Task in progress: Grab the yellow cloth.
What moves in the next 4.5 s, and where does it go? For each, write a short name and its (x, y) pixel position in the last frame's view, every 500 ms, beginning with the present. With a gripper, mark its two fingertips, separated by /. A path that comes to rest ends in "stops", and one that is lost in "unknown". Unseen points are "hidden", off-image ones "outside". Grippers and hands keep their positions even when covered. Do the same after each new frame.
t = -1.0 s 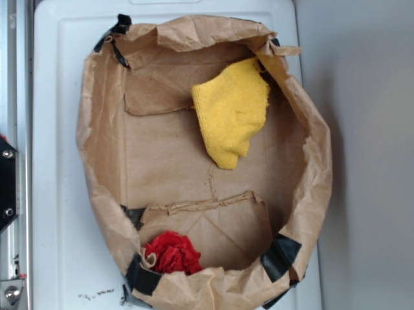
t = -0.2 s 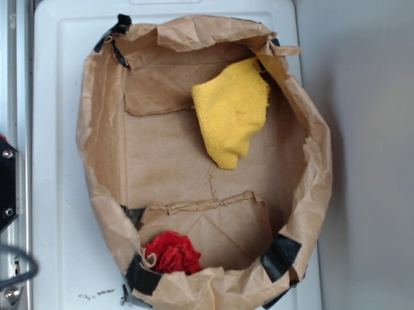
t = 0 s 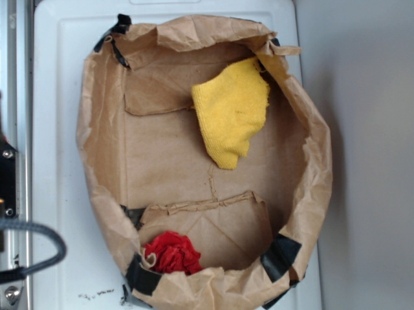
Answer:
yellow cloth: (231, 110) (231, 110) (231, 110) (231, 110) (231, 110) (231, 110) (231, 110) (232, 110) (235, 112) (218, 113)
black robot gripper: outside (64, 74)/(57, 188) (125, 84)/(113, 189) (136, 86)/(124, 189) (144, 84)/(132, 187) (226, 76)/(212, 169) (230, 79)/(216, 162) (240, 83)/(228, 157) (241, 102)/(234, 137) (211, 114)/(207, 130)

